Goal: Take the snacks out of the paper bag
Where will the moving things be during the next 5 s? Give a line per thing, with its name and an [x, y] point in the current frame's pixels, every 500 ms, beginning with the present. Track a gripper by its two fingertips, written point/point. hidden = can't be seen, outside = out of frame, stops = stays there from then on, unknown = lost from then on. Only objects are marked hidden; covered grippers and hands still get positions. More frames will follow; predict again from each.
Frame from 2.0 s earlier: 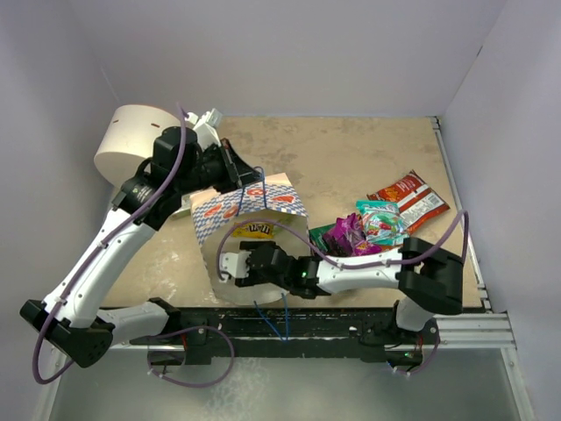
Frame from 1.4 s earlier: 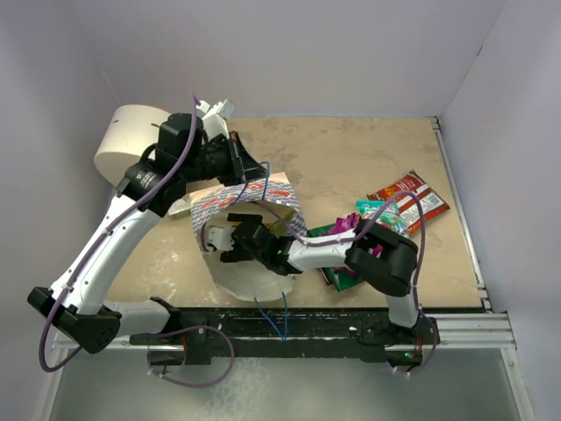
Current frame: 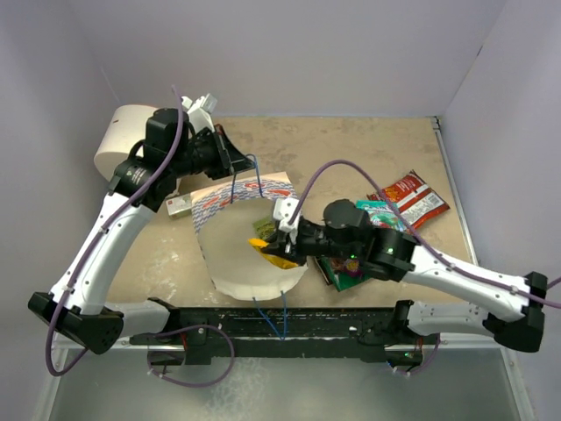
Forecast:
checkered paper bag with blue handles: [250, 237] [249, 235] [249, 234] [249, 234] [249, 233] [249, 234] [249, 234] [249, 234] [248, 229] [247, 219] [248, 216]
yellow M&M's packet: [273, 253] [331, 233] [366, 222] [369, 226] [371, 230] [370, 229] stops
small lime-green snack packet: [268, 229] [269, 229] [269, 229] [269, 229] [269, 229] [269, 229] [269, 229] [269, 229] [269, 229] hidden [259, 205]
robot's right gripper: [262, 245]/[262, 243] [338, 211]/[340, 210] [364, 194]/[366, 193] [359, 211]/[360, 210] [359, 215]/[363, 212] [359, 215]/[375, 204] [311, 229]/[323, 207] [247, 278]/[252, 249] [243, 254]/[259, 228] [252, 234]/[274, 214] [260, 219]/[266, 214]

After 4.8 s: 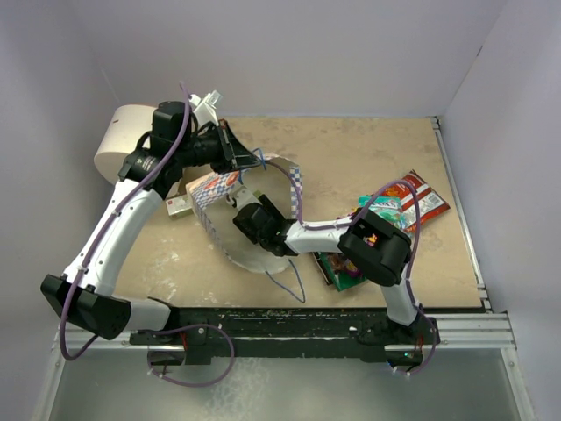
checkered paper bag with blue handles: [246, 215] [252, 217] [258, 219] [264, 221] [264, 221] [263, 224] [264, 221] [247, 211] [229, 205] stops
small lime-green snack packet: [259, 203] [258, 209] [256, 216] [257, 221] [286, 208] [316, 160] [331, 156] [354, 176] [366, 203] [363, 217] [366, 222]
robot's left gripper: [261, 161]/[261, 161] [261, 162]/[261, 162] [261, 161]/[261, 161] [257, 161]/[257, 161] [261, 148]/[261, 148] [260, 146]/[260, 146] [243, 148]/[243, 148] [202, 166]/[202, 166] [186, 174]/[199, 164] [173, 164]/[198, 146] [164, 155]/[192, 137]
robot's right gripper: [255, 226]/[270, 212] [263, 216]/[263, 216] [262, 223]/[262, 223] [275, 230]/[275, 230] [304, 214]/[304, 213] [331, 176]/[331, 176] [340, 177]/[340, 177] [366, 184]/[366, 184] [374, 221]/[374, 221] [365, 238]/[365, 238] [367, 245]/[368, 245]

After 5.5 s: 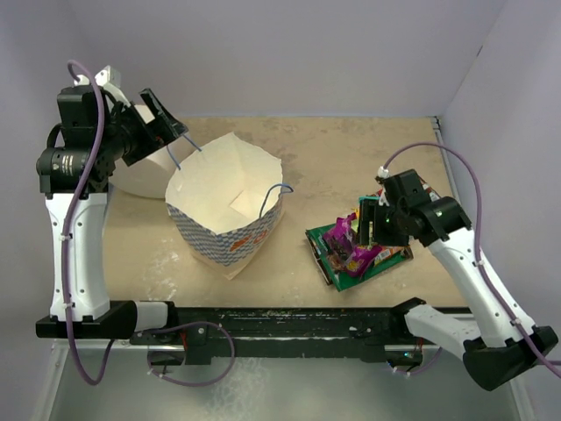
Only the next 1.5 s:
robot's left gripper: [156, 144]/[186, 127] [150, 133]/[181, 118] [126, 98]/[169, 103] [111, 101]/[156, 106]
robot's right gripper: [356, 241]/[380, 242] [359, 188]/[395, 187] [443, 128]/[492, 124] [437, 120]/[487, 119]

